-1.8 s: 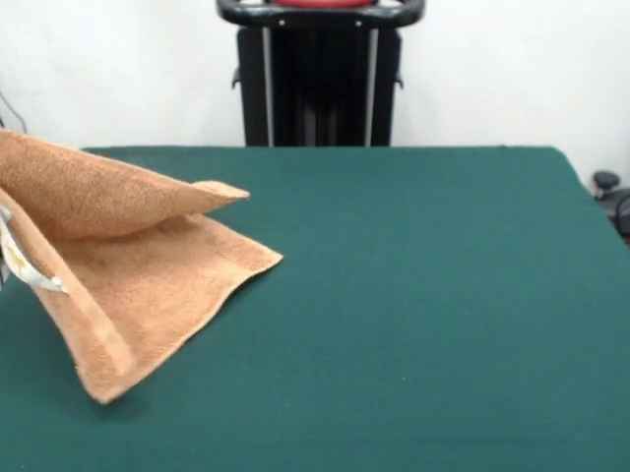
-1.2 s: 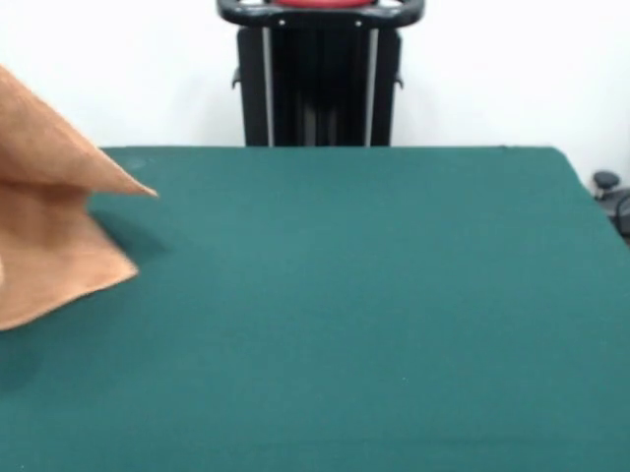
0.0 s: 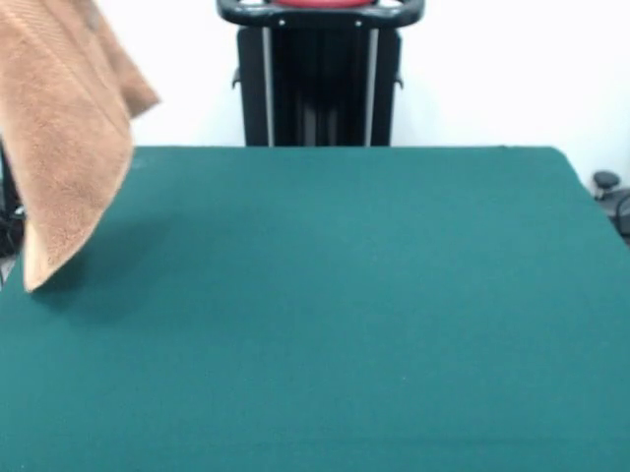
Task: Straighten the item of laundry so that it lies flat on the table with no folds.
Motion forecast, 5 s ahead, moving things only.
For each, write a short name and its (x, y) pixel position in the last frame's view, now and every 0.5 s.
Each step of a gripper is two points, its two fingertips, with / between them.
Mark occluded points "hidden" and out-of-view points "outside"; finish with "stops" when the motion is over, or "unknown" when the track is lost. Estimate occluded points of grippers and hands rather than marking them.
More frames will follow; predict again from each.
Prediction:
orange towel: (67, 118) (159, 113) (192, 129) (226, 163) (241, 192) (241, 205) (246, 208) (253, 208) (251, 205) (248, 184) (264, 170)
gripper: outside outside outside outside (232, 4)/(232, 4) (263, 58)/(263, 58) (322, 81)/(322, 81) (385, 92)/(385, 92) (356, 68)/(356, 68) outside outside

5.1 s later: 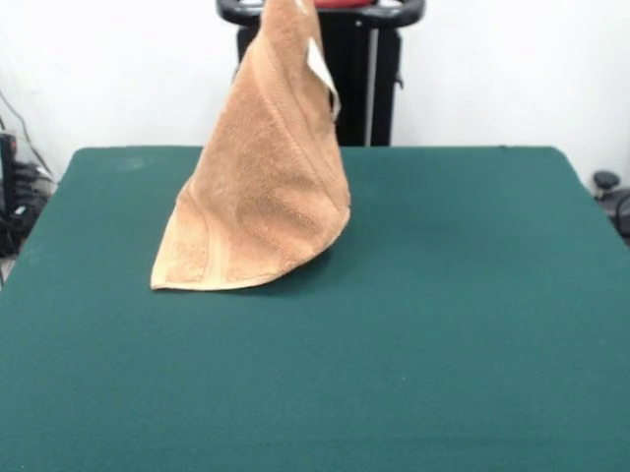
orange towel: (268, 167) (300, 152) (270, 140) (244, 132) (294, 122) (380, 119) (416, 122) (455, 127) (475, 135) (513, 139) (523, 132)

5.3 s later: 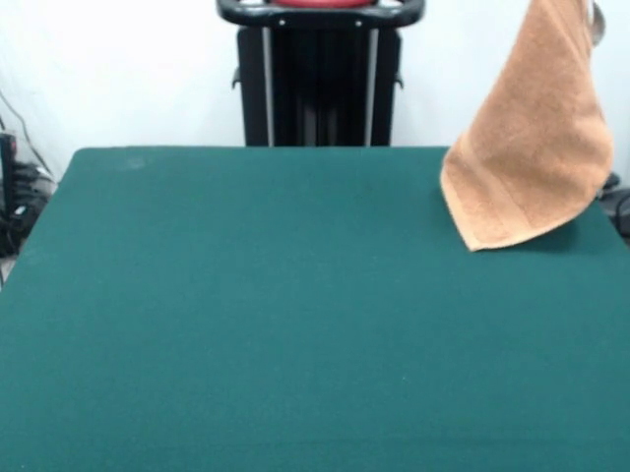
orange towel: (535, 130) (538, 129) (574, 110) (609, 84) (591, 63) (576, 53) (565, 53) (576, 59) (591, 70) (596, 93) (599, 100)

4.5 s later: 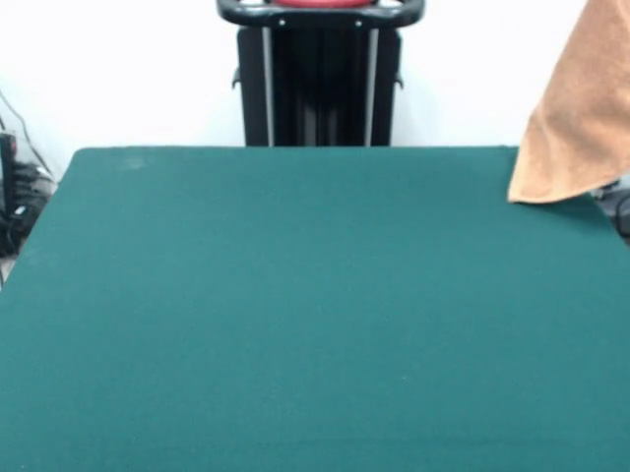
orange towel: (596, 93) (599, 100) (600, 102) (575, 92) (451, 90) (401, 101) (276, 115) (230, 119) (241, 153) (259, 187) (260, 199)
gripper: outside outside outside outside outside outside outside outside outside outside (331, 31)/(331, 31)

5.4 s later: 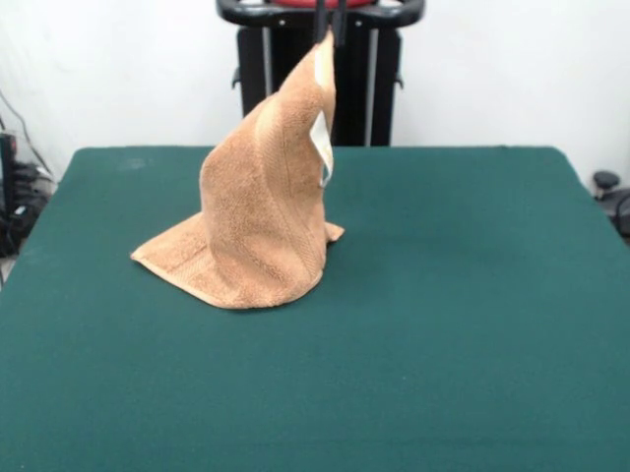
gripper: (332, 42)/(332, 42) (346, 53)/(346, 53) (348, 57)/(348, 57) (348, 55)/(348, 55) (343, 43)/(343, 43) (358, 32)/(318, 28) outside outside outside outside outside

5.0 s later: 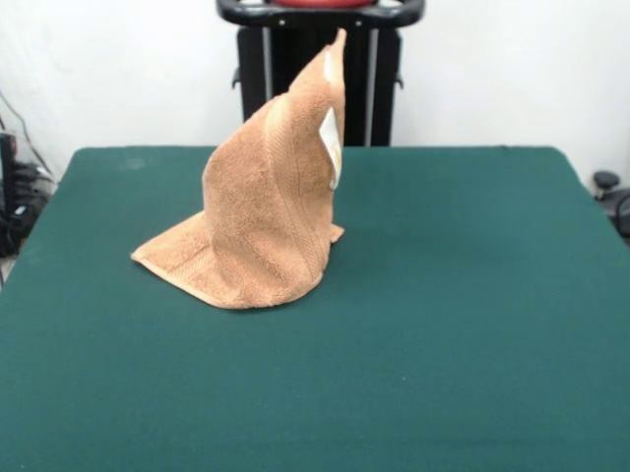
gripper: outside (308, 52)/(271, 48) (318, 73)/(284, 70) (329, 78)/(296, 75) (343, 79)/(311, 77) (354, 76)/(321, 74) (359, 31)/(324, 29) outside outside outside outside

